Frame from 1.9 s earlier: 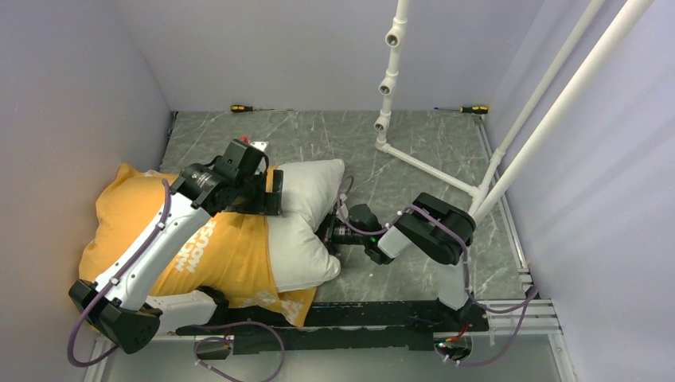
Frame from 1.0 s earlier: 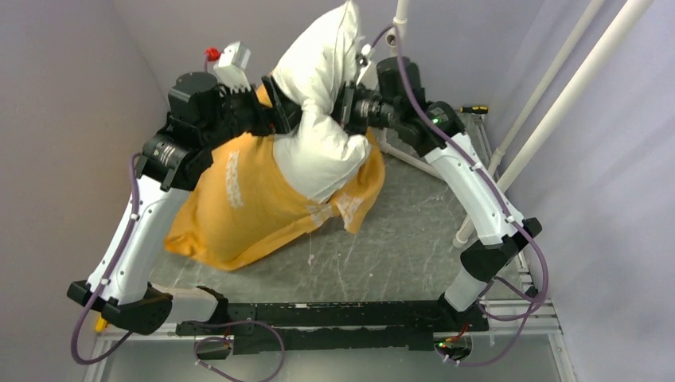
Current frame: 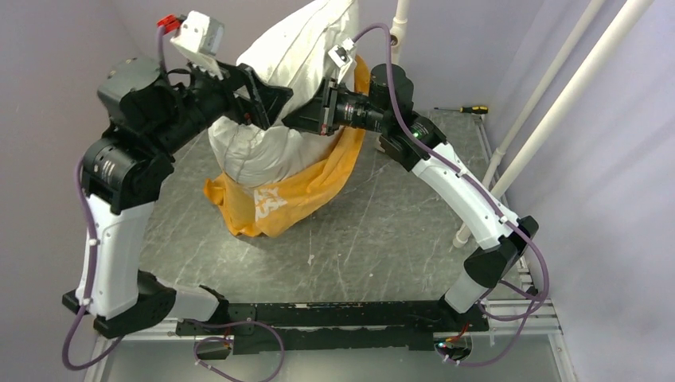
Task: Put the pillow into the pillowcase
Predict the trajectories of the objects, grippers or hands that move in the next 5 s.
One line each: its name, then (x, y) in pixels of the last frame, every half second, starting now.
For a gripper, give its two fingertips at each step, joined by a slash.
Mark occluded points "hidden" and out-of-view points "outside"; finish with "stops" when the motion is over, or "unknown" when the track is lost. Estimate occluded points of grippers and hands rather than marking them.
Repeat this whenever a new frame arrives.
white pillow: (287, 118) (290, 119) (291, 120) (286, 121) (295, 131) (327, 151) (343, 160) (359, 168) (359, 177) (328, 185) (310, 188)
orange Mickey Mouse pillowcase: (285, 169) (286, 169) (286, 169) (286, 166) (307, 169) (348, 187) (362, 192) (376, 197) (379, 201) (360, 203) (347, 203)
robot's left gripper: (256, 73)/(292, 89) (275, 90)/(277, 91) (269, 94)/(269, 94) (269, 94)/(269, 94) (266, 65)/(266, 65) (305, 82)/(305, 82) (348, 115)/(348, 115) (368, 142)/(368, 142) (360, 159)/(360, 159) (266, 148)/(302, 170) (181, 186)/(219, 191)
robot's right gripper: (283, 122)/(284, 122) (288, 127)/(303, 126) (345, 152)/(365, 163) (328, 147)/(328, 147) (314, 85)/(314, 85) (310, 50)/(310, 50) (317, 65)/(317, 65) (315, 79)/(315, 79) (313, 96)/(312, 96) (293, 85)/(293, 85) (287, 78)/(287, 78)

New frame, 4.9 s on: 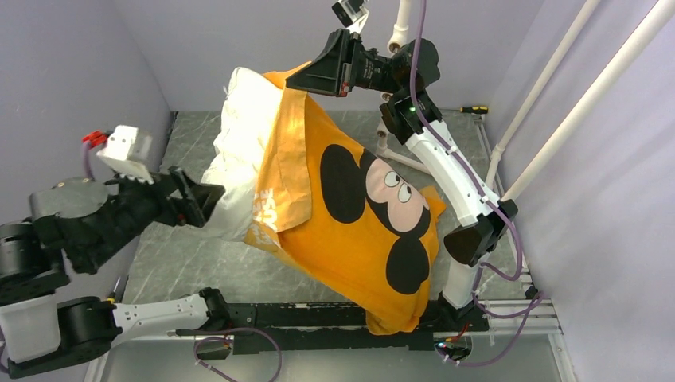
white pillow: (310, 188) (312, 192) (315, 192) (315, 192) (317, 191) (305, 192) (292, 193) (290, 193) (290, 193) (290, 193) (318, 194)
orange Mickey Mouse pillowcase: (347, 203) (348, 205) (354, 205) (354, 205) (356, 205) (350, 210) (344, 216) (341, 215) (339, 216) (339, 216) (349, 215)
robot's left gripper: (188, 178)/(226, 186) (216, 210)/(236, 220) (244, 199)/(248, 203) (230, 179)/(270, 209) (229, 169)/(275, 196) (229, 144)/(270, 158) (257, 105)/(292, 119) (264, 104)/(301, 117) (223, 49)/(272, 65) (176, 155)/(203, 139) (270, 159)/(273, 157)
robot's right gripper: (287, 78)/(287, 78) (284, 81)/(284, 81) (280, 85)/(279, 85) (281, 87)/(281, 87) (283, 93)/(282, 93) (283, 102)/(283, 102) (282, 110)/(282, 110) (294, 108)/(294, 108) (295, 118)/(295, 118) (300, 119)/(300, 119) (295, 105)/(295, 105)

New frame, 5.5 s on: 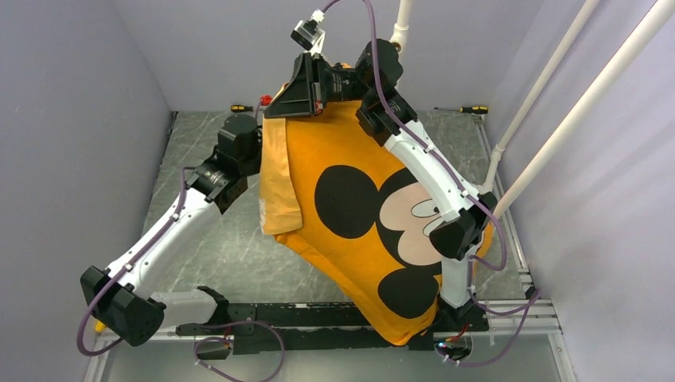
white pillow: (348, 195) (348, 190) (360, 192) (389, 199) (394, 185) (391, 184) (372, 183) (303, 149) (262, 131) (304, 168) (310, 173)
orange Mickey Mouse pillowcase: (361, 213) (359, 211) (374, 214) (407, 227) (411, 232) (409, 233) (397, 226) (347, 187) (295, 169) (286, 205) (285, 214)
robot's left gripper: (330, 161)/(330, 161) (323, 166)/(324, 167) (352, 169)/(353, 170) (371, 180)/(371, 180) (377, 177)/(377, 178) (373, 172)/(375, 173) (355, 172)/(356, 174) (273, 147)/(275, 148) (253, 78)/(256, 79) (360, 150)/(362, 152) (345, 147)/(347, 148)
robot's right gripper: (262, 113)/(262, 113) (271, 99)/(271, 99) (278, 98)/(276, 99) (354, 84)/(365, 86) (472, 140)/(490, 132) (423, 161)/(442, 170) (396, 168)/(396, 169) (292, 108)/(293, 108) (288, 103)/(288, 102) (363, 168)/(363, 168) (373, 165)/(379, 168)

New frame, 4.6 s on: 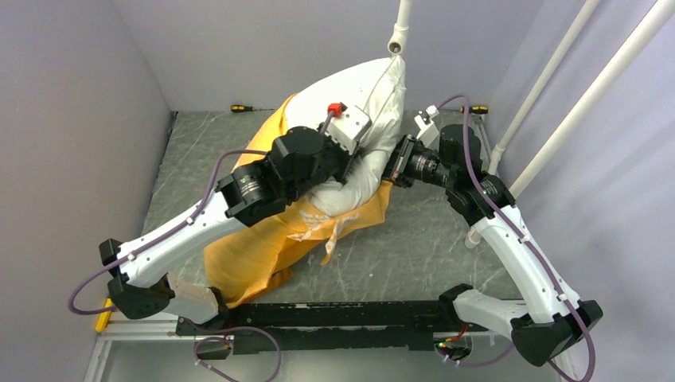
white pillow: (311, 174) (310, 173) (309, 176) (310, 179) (314, 184) (302, 179) (302, 179) (303, 180) (303, 181) (302, 178) (308, 188)
orange Mickey Mouse pillowcase: (285, 211) (285, 214) (282, 217) (282, 218) (284, 221) (277, 220) (277, 220) (277, 221) stops
robot's left gripper: (360, 151)/(361, 152) (340, 149)/(342, 150) (332, 156)/(334, 157) (332, 163)/(334, 164) (335, 169)/(337, 170) (319, 164)/(321, 165) (314, 165)/(316, 165) (317, 167)/(319, 168) (318, 171)/(320, 171) (331, 184)/(332, 185) (333, 172)/(335, 173)
robot's right gripper: (363, 168)/(364, 168) (377, 155)/(391, 162) (371, 186)/(385, 197) (366, 186)/(366, 186) (380, 199)/(381, 199) (374, 198)/(384, 199) (358, 198)/(358, 198) (375, 217)/(376, 217) (385, 203)/(386, 203) (361, 172)/(362, 172) (350, 137)/(350, 137)

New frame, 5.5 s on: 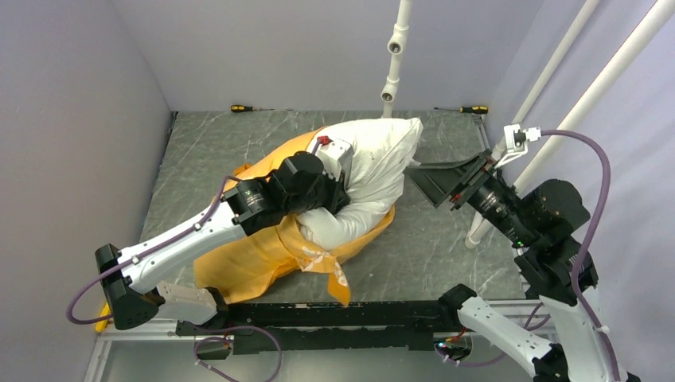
white pillow: (316, 203) (292, 202) (269, 201) (263, 188) (271, 168) (279, 147) (281, 129) (282, 117) (303, 128) (319, 141) (318, 153)
orange Mickey Mouse pillowcase: (283, 224) (257, 216) (230, 209) (230, 201) (249, 193) (268, 185) (278, 177) (281, 172) (291, 180) (295, 197) (288, 188)
robot's left gripper: (345, 199)/(346, 200) (333, 218)/(335, 219) (314, 225)/(316, 226) (305, 222)/(307, 223) (297, 213)/(298, 213) (313, 147)/(325, 153) (264, 109)/(301, 131) (233, 108)/(277, 123) (288, 131)/(289, 131) (316, 154)/(317, 154) (331, 171)/(332, 172)
robot's right gripper: (403, 163)/(419, 161) (356, 215)/(366, 217) (348, 246)/(364, 254) (326, 235)/(337, 248) (313, 208)/(314, 208) (319, 115)/(320, 115) (328, 80)/(328, 80) (330, 79)/(330, 79) (358, 103)/(374, 99) (335, 162)/(347, 152) (344, 189)/(363, 183)

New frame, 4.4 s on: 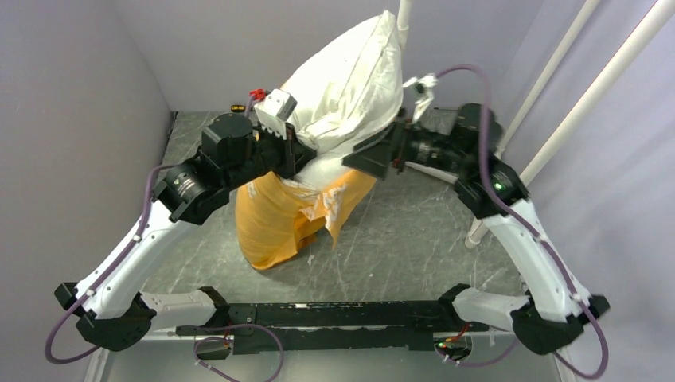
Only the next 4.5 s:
white pillow: (320, 139) (319, 151) (317, 164) (316, 176) (315, 175) (314, 174) (313, 175) stops
orange Mickey Mouse pillowcase: (295, 198) (289, 189) (283, 180) (277, 171) (275, 170) stops
robot's left gripper: (313, 152)/(314, 152) (327, 168)/(328, 169) (336, 186)/(337, 187) (319, 203)/(320, 203) (314, 206)/(315, 207) (314, 207)/(315, 208) (309, 210)/(310, 211) stops
robot's right gripper: (344, 157)/(355, 146) (340, 183)/(358, 178) (353, 228)/(372, 223) (342, 266)/(361, 259) (307, 265)/(325, 250) (298, 262)/(320, 244) (286, 268)/(302, 253) (297, 263)/(319, 248) (288, 269)/(304, 257) (296, 263)/(297, 263)

